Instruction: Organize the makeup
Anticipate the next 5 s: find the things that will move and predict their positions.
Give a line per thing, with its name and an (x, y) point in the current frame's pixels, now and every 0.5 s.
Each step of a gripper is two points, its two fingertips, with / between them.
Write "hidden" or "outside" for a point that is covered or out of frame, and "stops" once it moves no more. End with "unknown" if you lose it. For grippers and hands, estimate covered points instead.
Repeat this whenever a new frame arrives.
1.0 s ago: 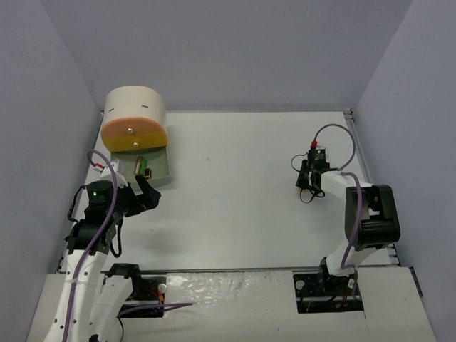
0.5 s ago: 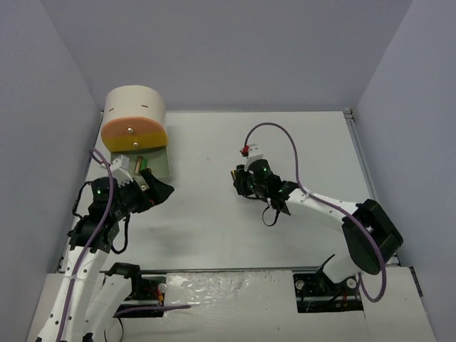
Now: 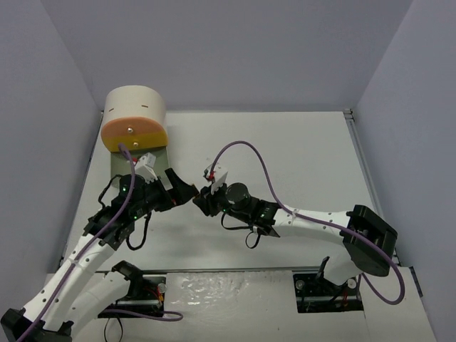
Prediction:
black and gold lipstick: (196, 192) hidden (192, 188) (189, 190) (150, 167) (144, 161) (147, 159) stops
robot's left gripper: (176, 196)/(196, 189) (187, 192)/(197, 188) (191, 191)/(196, 190) (185, 188)/(190, 186) (141, 166)/(144, 162) (136, 160)/(142, 149) (126, 171)/(137, 154) (137, 210)/(148, 191) (140, 197)/(145, 188) (142, 194)/(146, 187) (142, 190)/(145, 185)
robot's right gripper: (195, 199)/(199, 195) (189, 199)/(192, 195) (188, 199)/(195, 193) (193, 201)/(213, 184) (236, 182)/(262, 168) (249, 185)/(276, 172) (254, 185)/(281, 172) (259, 184)/(286, 172) stops

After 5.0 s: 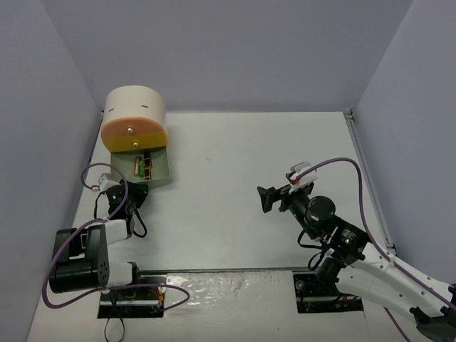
black and gold lipstick: (147, 159) (147, 159) (147, 153) (148, 148) hidden hidden hidden hidden hidden hidden hidden
gray-green drawer: (141, 168) (140, 167) (140, 162) (139, 155) (139, 153) (139, 150) stops
robot's left gripper: (142, 189)/(145, 185) (140, 188)/(143, 184) (141, 181)/(143, 177) (139, 172)/(142, 168) (140, 164)/(142, 161) (140, 158)/(142, 155) (138, 154)/(143, 147) (136, 156)/(142, 147) (97, 153)/(116, 140) (87, 174)/(122, 167) (93, 195)/(127, 191)
robot's right gripper: (259, 186)/(286, 174) (258, 187)/(285, 174) (258, 187)/(285, 174) (257, 187)/(284, 174) (257, 187)/(284, 174) (256, 188)/(283, 175) (256, 188)/(283, 175) (256, 188)/(283, 175) (268, 176)/(298, 166) (309, 168)/(343, 168) (317, 171)/(351, 172)

